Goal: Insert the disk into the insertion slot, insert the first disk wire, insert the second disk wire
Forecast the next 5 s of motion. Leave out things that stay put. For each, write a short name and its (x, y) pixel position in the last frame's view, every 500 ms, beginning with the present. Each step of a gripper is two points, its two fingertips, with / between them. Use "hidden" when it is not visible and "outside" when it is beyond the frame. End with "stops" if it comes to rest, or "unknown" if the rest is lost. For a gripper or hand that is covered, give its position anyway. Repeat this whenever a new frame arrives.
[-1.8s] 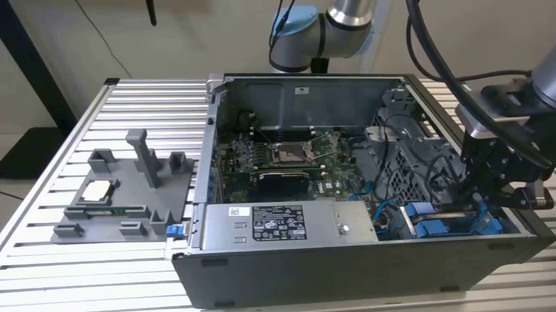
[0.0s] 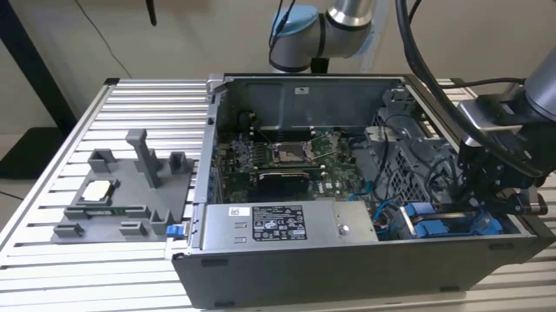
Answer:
gripper: (459, 200)/(462, 206) (461, 196)/(466, 204) (469, 184)/(475, 195) (477, 173)/(484, 184) (486, 170)/(494, 181) (493, 167)/(500, 178) (489, 165)/(496, 175) (488, 168)/(491, 173) (487, 167)/(492, 174) (488, 165)/(496, 179) (488, 168)/(496, 182)

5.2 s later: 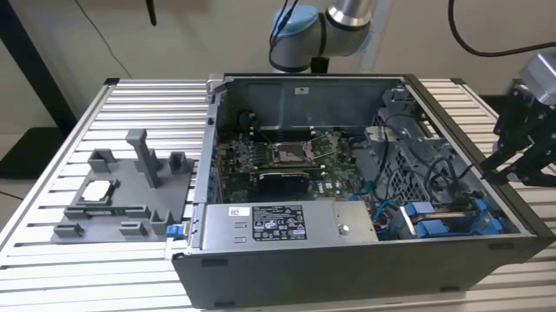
black disk cable: (452, 172) (452, 170) (452, 170) (450, 169) (448, 168) (446, 167) (444, 166) (442, 165) (439, 165) (437, 166) (434, 167)
gripper: (487, 167)/(495, 181) (484, 160)/(489, 171) (486, 162)/(489, 170) (488, 166)/(490, 170) (485, 165)/(486, 168) (479, 160)/(480, 164) (474, 154)/(475, 158) (467, 149)/(469, 153) (459, 147)/(460, 151) (444, 148)/(446, 152) (444, 148)/(445, 152)

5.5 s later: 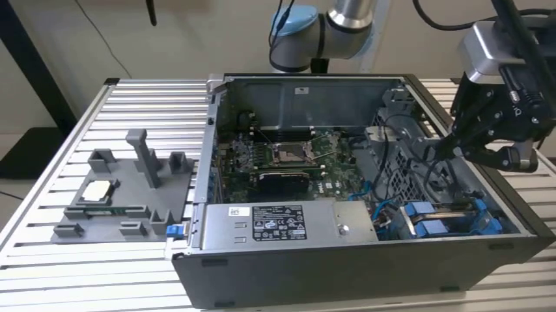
black disk cable: (432, 167) (431, 169) (430, 171) (429, 175) (429, 178) (431, 179) (433, 179) stops
gripper: (443, 150)/(444, 154) (440, 154)/(442, 158) (438, 160)/(439, 163) (437, 166)/(438, 170) (438, 171)/(439, 175) (439, 178)/(441, 182) (443, 182)/(444, 186) (449, 185)/(450, 189) (452, 192)/(454, 196) stops

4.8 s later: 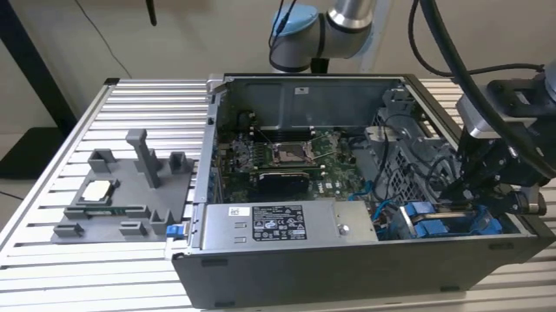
gripper: (454, 192)/(456, 196) (456, 188)/(458, 193) (452, 180)/(456, 190) (444, 172)/(447, 182) (439, 167)/(442, 177) (439, 163)/(441, 173) (440, 165)/(442, 172) (440, 168)/(442, 172) (440, 172)/(441, 176) (443, 181)/(444, 185) (440, 183)/(442, 187)

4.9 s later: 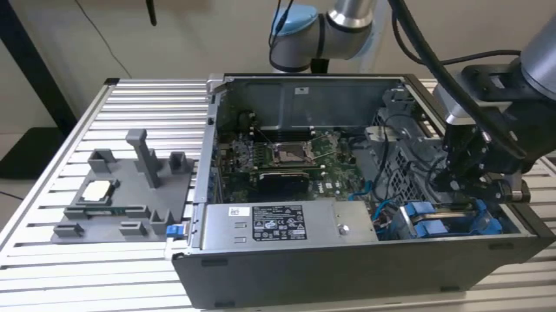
gripper: (441, 183)/(443, 187) (438, 186)/(439, 189) (437, 191)/(438, 194) (438, 195)/(440, 198) (440, 195)/(442, 199) (441, 195)/(443, 199) (442, 196)/(443, 200) (442, 197)/(443, 201) (441, 201)/(443, 205) (443, 194)/(447, 203) (451, 183)/(455, 192)

